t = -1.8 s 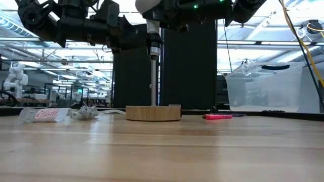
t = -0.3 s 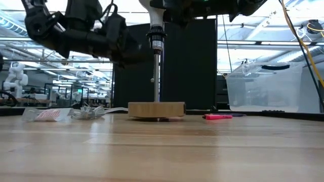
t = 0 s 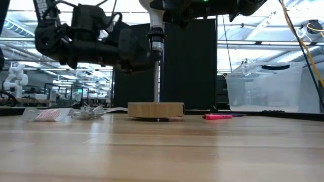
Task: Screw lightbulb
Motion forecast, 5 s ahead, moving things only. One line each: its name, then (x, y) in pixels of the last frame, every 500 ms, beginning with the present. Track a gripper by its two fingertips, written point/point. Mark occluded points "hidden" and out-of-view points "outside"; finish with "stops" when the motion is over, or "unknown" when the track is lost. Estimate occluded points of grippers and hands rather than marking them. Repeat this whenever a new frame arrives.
table lamp with wooden base: (156, 76) (156, 76) (155, 80) (153, 81) (150, 82) (148, 83) (148, 83) (148, 83) (148, 83) (151, 82) (152, 81)
white lightbulb: (157, 5) (157, 5) (157, 10) (154, 13) (150, 17) (148, 19) (147, 19) (147, 19) (146, 19) (147, 17) (148, 16)
bundled power cord with tag: (75, 113) (75, 113) (73, 113) (71, 113) stops
robot's left gripper: (159, 61)/(162, 56) (170, 70)/(171, 70) (168, 76)/(169, 76) (167, 78)/(168, 78) (161, 80)/(162, 79) (157, 79)/(158, 79) (158, 79)/(158, 79) (158, 79)/(159, 79) (160, 80)/(161, 80) (164, 79)/(165, 79) (165, 81)/(166, 81)
robot's right gripper: (151, 3)/(154, 14) (151, 3)/(154, 14) (152, 12)/(154, 21) (157, 17)/(161, 24) (156, 9)/(163, 17) (146, 22)/(159, 28) (144, 22)/(154, 29) (144, 25)/(151, 30) (145, 26)/(150, 29) (147, 26)/(151, 29) (146, 29)/(149, 32)

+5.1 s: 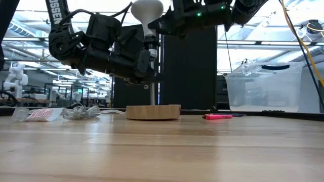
white lightbulb: (148, 16) (153, 14) (151, 16) (150, 16) (149, 16) (148, 16) (150, 13) (153, 5) (155, 1) stops
bundled power cord with tag: (69, 113) (69, 113) (69, 113) (69, 113) (69, 113) (69, 113) (68, 113) (60, 115) (56, 115) stops
robot's right gripper: (146, 29)/(149, 32) (149, 15)/(158, 24) (145, 24)/(159, 31) (139, 23)/(152, 29) (141, 27)/(149, 30) (139, 28)/(145, 31) (143, 26)/(145, 29) (148, 13)/(145, 18) (150, 8)/(147, 17) outside/(167, 4) outside/(164, 3)

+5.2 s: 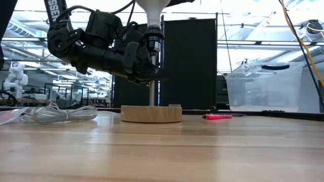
bundled power cord with tag: (57, 115) (58, 115) (58, 115) (58, 115) (58, 115) (58, 115) (58, 115) (58, 115) (59, 115) (60, 116) (65, 117)
robot's left gripper: (166, 86)/(166, 86) (167, 81)/(168, 79) (152, 73)/(152, 68) (129, 54)/(128, 50) (124, 16)/(124, 13) outside (127, 4)/(127, 1) (128, 1)/outside (137, 5)/(137, 1) (138, 1)/outside (140, 6)/(140, 2)
robot's right gripper: outside/(165, 3) outside/(176, 8) (183, 5)/(183, 13) (183, 4)/(183, 13) (178, 14)/(179, 21) (169, 13)/(172, 17) (176, 6)/(176, 6) outside outside outside (174, 6)/(174, 6)

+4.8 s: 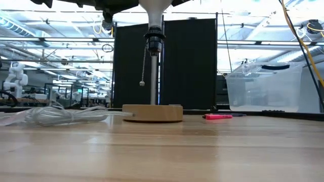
table lamp with wooden base: (154, 79) (155, 79) (155, 79) (158, 80) (160, 80) (162, 80) stops
white lightbulb: (155, 2) (156, 4) (156, 5) (158, 5) (161, 6) (163, 7) (163, 7) (163, 6) (163, 5) (163, 3) (163, 2)
bundled power cord with tag: (63, 116) (69, 118) (70, 118) (71, 118) (72, 118) (73, 118) (73, 118) (73, 118) (71, 118) (69, 118) (67, 118)
robot's left gripper: (139, 1)/outside (138, 15)/(139, 12) (144, 37)/(145, 34) (149, 29)/(148, 24) (155, 37)/(155, 31) (158, 38)/(158, 32) (158, 39)/(158, 33) (158, 39)/(158, 33) (158, 38)/(158, 31) (158, 38)/(157, 30) (158, 36)/(155, 28)
robot's right gripper: (173, 4)/(173, 4) (178, 12)/(178, 12) (182, 20)/(182, 20) (177, 26)/(177, 26) outside (169, 9)/(172, 12) (161, 17)/(171, 26) (157, 15)/(165, 23) (153, 9)/(158, 17) (152, 11)/(154, 17) (157, 7)/(154, 15)

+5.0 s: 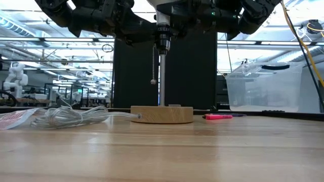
robot's left gripper: (158, 36)/(155, 28) (158, 37)/(156, 28) (158, 38)/(155, 29) (158, 40)/(156, 32) (158, 40)/(156, 32) (158, 39)/(156, 31) (158, 37)/(155, 29) (158, 35)/(155, 27) (168, 35)/(165, 27) (170, 36)/(168, 31) (170, 41)/(169, 35)
robot's right gripper: (157, 7)/(154, 15) (156, 1)/(154, 13) outside/(167, 8) (161, 1)/(169, 12) (157, 8)/(168, 17) (154, 8)/(161, 14) (153, 7)/(158, 13) (153, 5)/(153, 12) (160, 1)/(156, 9) (155, 5)/(153, 15) (158, 1)/(161, 13)

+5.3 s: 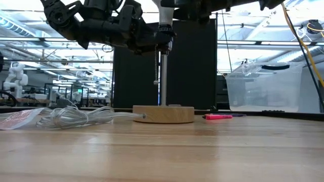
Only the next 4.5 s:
bundled power cord with tag: (71, 118) (73, 118) (74, 118) (74, 118) (74, 118) (73, 118) (63, 118) (57, 118) stops
robot's left gripper: (169, 43)/(169, 38) (168, 45)/(169, 40) (168, 46)/(169, 41) (168, 46)/(169, 42) (168, 46)/(169, 41) (169, 42)/(168, 36) (167, 40)/(163, 31) stops
robot's right gripper: (162, 2)/(168, 13) (164, 15)/(174, 23) (161, 13)/(173, 21) (157, 14)/(170, 22) (153, 10)/(162, 16) (152, 7)/(157, 12) outside/(151, 7) outside/(150, 6) outside/(158, 10) (170, 11)/(174, 19)

